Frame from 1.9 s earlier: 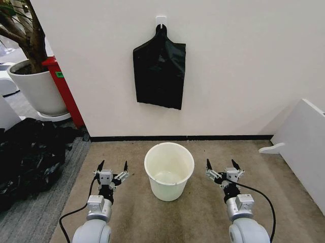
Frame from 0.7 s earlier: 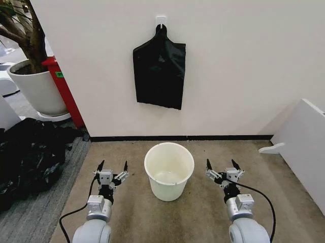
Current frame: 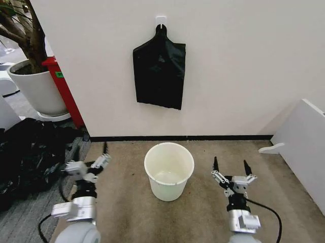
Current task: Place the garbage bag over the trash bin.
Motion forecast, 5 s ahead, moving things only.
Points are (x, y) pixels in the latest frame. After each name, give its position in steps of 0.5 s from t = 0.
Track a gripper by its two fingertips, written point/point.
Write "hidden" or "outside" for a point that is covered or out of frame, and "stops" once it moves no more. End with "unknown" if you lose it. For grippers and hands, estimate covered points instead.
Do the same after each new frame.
robot's left gripper: (80, 147)/(104, 143) (75, 142)/(101, 138) (87, 144)/(112, 143) (89, 144)/(113, 142) (87, 142)/(111, 140) (86, 145)/(109, 142) (84, 148)/(107, 144) (83, 149)/(107, 146) (82, 152)/(106, 149) (81, 153)/(105, 149) (80, 154)/(104, 150)
robot's right gripper: (242, 159)/(217, 158) (255, 163)/(227, 159) (244, 144)/(217, 144) (232, 143)/(208, 146) (211, 127)/(191, 128) (185, 87)/(168, 85) (158, 56)/(140, 53) (163, 45)/(145, 42) (168, 45)/(151, 40) (165, 38)/(154, 35) (161, 37)/(160, 37)

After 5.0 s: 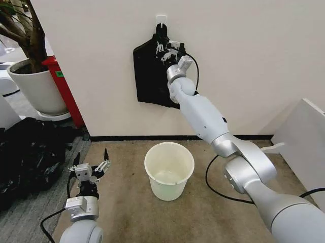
robot's right gripper: (161, 37)/(160, 37) (158, 47)/(158, 47) (153, 73)/(153, 73) (154, 107)/(154, 107) (155, 112)/(155, 112) (164, 99)/(154, 102) (158, 87)/(144, 87) (154, 90)/(149, 90) (153, 89)/(153, 89) (161, 97)/(161, 97) (166, 115)/(166, 115)

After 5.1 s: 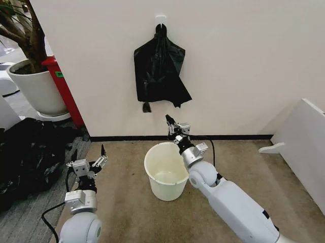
robot's left gripper: (77, 150)/(101, 146) (78, 150)/(101, 146) (76, 150)/(99, 145) (77, 150)/(101, 145) (76, 150)/(100, 145) (79, 139)/(102, 136) (92, 106)/(114, 112) (123, 65)/(140, 80) (144, 61)/(152, 81) (150, 72)/(155, 86) (145, 77)/(147, 80)
robot's right gripper: (167, 116)/(167, 116) (161, 92)/(154, 96) (151, 69)/(136, 80) (153, 74)/(144, 81) (162, 80)/(160, 81) (168, 76)/(168, 76) (163, 76)/(163, 76) (159, 78)/(159, 78) (165, 77)/(165, 77) (169, 76)/(169, 76) (175, 76)/(175, 76)

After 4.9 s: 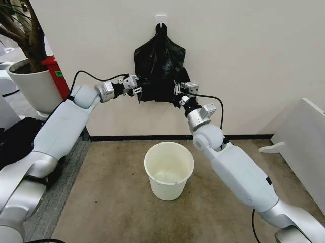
black garbage bag: (164, 75) (159, 76) (164, 98) (171, 122) (174, 143) (171, 156) (166, 164) (163, 170) stops
robot's left gripper: (146, 78)/(149, 83) (134, 73)/(135, 73) (135, 96)/(135, 96) (144, 109)/(144, 109) (154, 125)/(155, 125) (150, 144)/(150, 144) (139, 168)/(139, 168) (141, 171)/(141, 171) (142, 170)/(142, 170) (143, 169)/(143, 169) (143, 167)/(143, 167)
robot's right gripper: (175, 74)/(174, 75) (178, 80)/(178, 81) (181, 98)/(181, 98) (204, 112)/(204, 112) (208, 126)/(207, 126) (198, 153)/(198, 153) (197, 178)/(197, 178) (193, 167)/(189, 167) (185, 156)/(172, 159) (185, 161)/(169, 166) (184, 171)/(177, 173)

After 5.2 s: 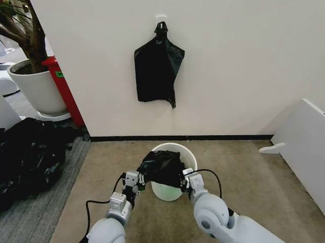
black garbage bag: (163, 169) (166, 164) (172, 163) (176, 166) (176, 168) (177, 168) (176, 168) (175, 169) (175, 166) (167, 173) (167, 173)
robot's left gripper: (143, 166)/(143, 166) (142, 163)/(143, 163) (145, 162)/(145, 162) (151, 169)/(151, 169) (150, 168)/(150, 168) (150, 168)/(150, 168) (148, 167)/(148, 167) (148, 160)/(148, 160) (147, 159)/(147, 159) (138, 169)/(139, 169) (139, 169)/(139, 169)
robot's right gripper: (186, 176)/(182, 177) (188, 170)/(188, 170) (200, 166)/(200, 166) (205, 174)/(202, 175) (216, 172)/(200, 172) (219, 172)/(204, 168) (210, 178)/(204, 177) (202, 183)/(202, 183) (209, 166)/(209, 166) (196, 185)/(196, 185) (192, 184)/(192, 184)

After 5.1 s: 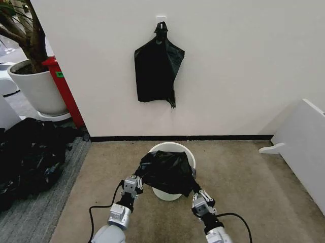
robot's left gripper: (141, 167)/(141, 167) (138, 164)/(138, 164) (139, 165)/(139, 165) (140, 166)/(140, 166) (140, 166)/(140, 166) (139, 165)/(139, 165) (134, 171)/(134, 171) (141, 158)/(141, 158) (142, 169)/(142, 169) (142, 177)/(142, 177) (139, 174)/(139, 174)
robot's right gripper: (193, 182)/(193, 182) (201, 188)/(194, 187) (201, 185)/(188, 176) (199, 183)/(190, 176) (194, 180)/(191, 178) (196, 177)/(196, 177) (185, 192)/(185, 192) (199, 169)/(198, 169) (190, 184)/(190, 184) (192, 191)/(191, 192) (199, 185)/(199, 185)

